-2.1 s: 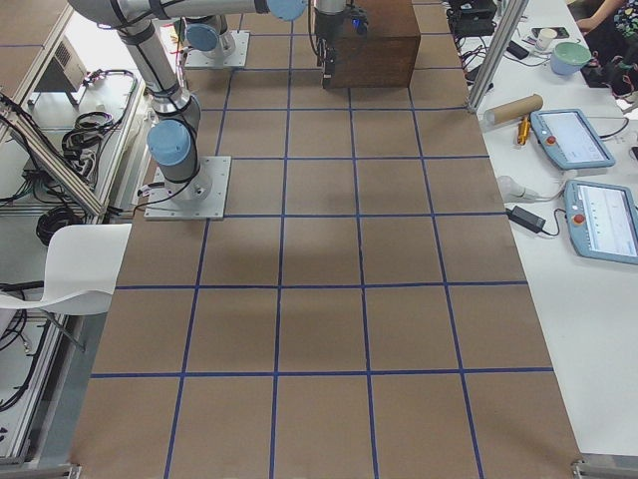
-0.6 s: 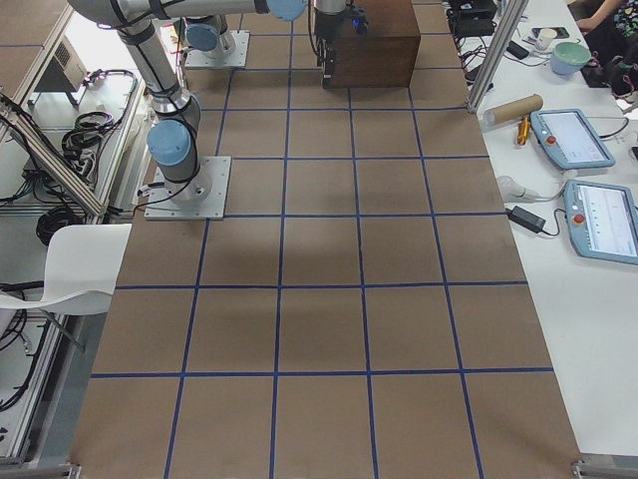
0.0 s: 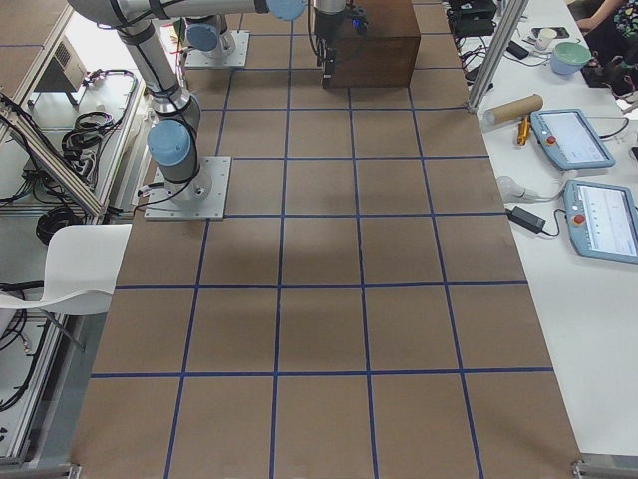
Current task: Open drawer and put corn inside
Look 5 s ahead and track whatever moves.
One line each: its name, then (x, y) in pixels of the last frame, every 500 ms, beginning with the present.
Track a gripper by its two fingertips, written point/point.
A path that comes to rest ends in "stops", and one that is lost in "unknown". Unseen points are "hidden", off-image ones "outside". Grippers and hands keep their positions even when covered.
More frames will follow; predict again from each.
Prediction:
robot's left gripper: outside outside outside outside outside outside (353, 1)/(356, 1) (354, 6)/(357, 7) (355, 8)/(358, 9) (357, 12)/(359, 12) (356, 16)/(359, 16)

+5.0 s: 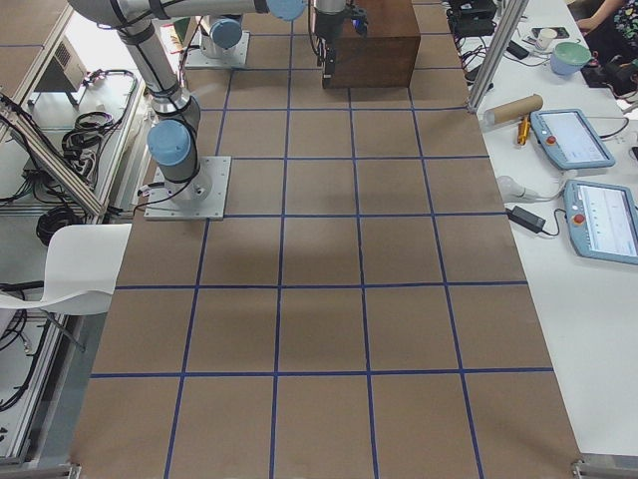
robot's left gripper: (356, 16)/(359, 16) (355, 18)/(358, 18) (356, 17)/(359, 17) (354, 13)/(357, 14) (350, 9)/(354, 10) (348, 5)/(352, 6) (345, 3)/(350, 4) outside/(349, 1) outside outside outside

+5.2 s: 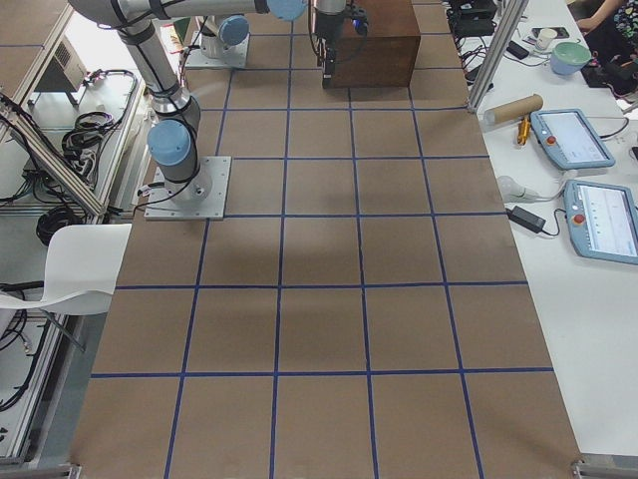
robot's left gripper: outside outside outside/(342, 1) (339, 0)/(340, 8) (338, 3)/(339, 11) (337, 7)/(338, 11) (338, 2)/(339, 6) outside outside outside outside

